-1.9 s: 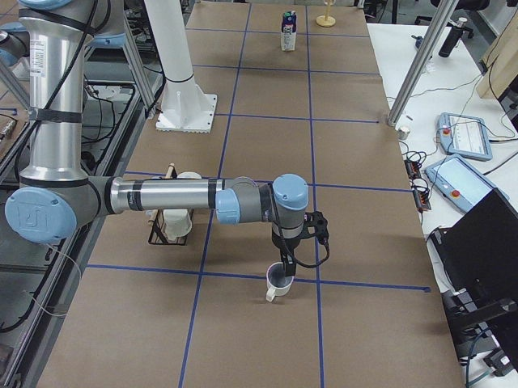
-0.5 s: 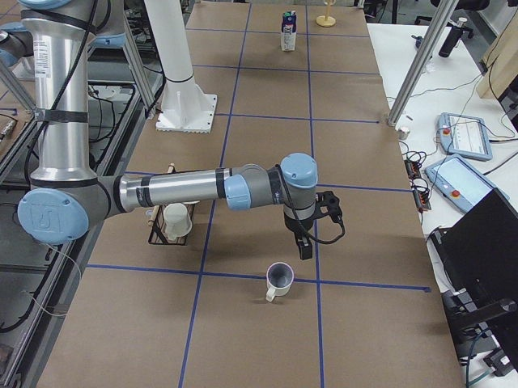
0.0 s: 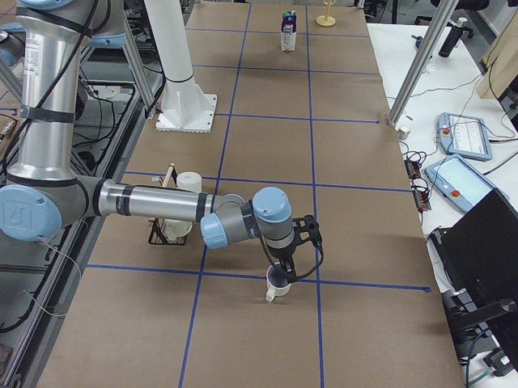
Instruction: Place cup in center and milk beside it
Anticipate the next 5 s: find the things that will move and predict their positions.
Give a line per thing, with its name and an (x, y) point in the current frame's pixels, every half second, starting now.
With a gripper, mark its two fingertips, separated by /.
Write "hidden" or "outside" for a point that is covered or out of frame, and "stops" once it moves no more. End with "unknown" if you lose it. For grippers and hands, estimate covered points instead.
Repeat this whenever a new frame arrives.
white mug with dark interior: (278, 281) (278, 281) (290, 266) (303, 249) (311, 228) (300, 189) (289, 151) (279, 118) (275, 114) stops
robot's right gripper: (283, 252)/(291, 279) (274, 250)/(280, 276) (274, 260)/(278, 278) (286, 256)/(287, 257) (317, 211)/(317, 212) (324, 155)/(324, 156) (300, 121)/(300, 122) (279, 111)/(279, 111) (274, 105)/(274, 106) stops

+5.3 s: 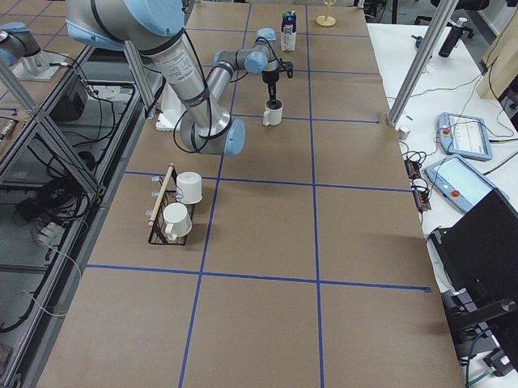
robot's left gripper: outside outside outside outside outside outside/(288, 3) (288, 9)/(287, 15) (288, 14)/(287, 21) (288, 19)/(287, 26) (289, 21)/(289, 25) (293, 18)/(292, 21)
robot's right gripper: (274, 104)/(274, 105) (283, 85)/(283, 94) (321, 94)/(324, 108) (338, 166)/(349, 184) (300, 243)/(309, 270) (275, 266)/(280, 296) stops

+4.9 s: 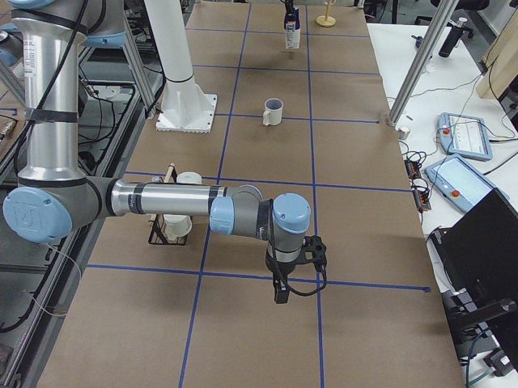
blue and white milk carton: (292, 29) (286, 48) (280, 68) (276, 83) (275, 87) stops
robot's left gripper: (292, 18)/(291, 22) (298, 24)/(298, 27) (286, 51)/(286, 55) (277, 72)/(277, 77) (276, 79)/(276, 84) (276, 81)/(276, 86) (279, 68)/(279, 78) (289, 43)/(287, 53) (304, 10)/(299, 19) outside outside

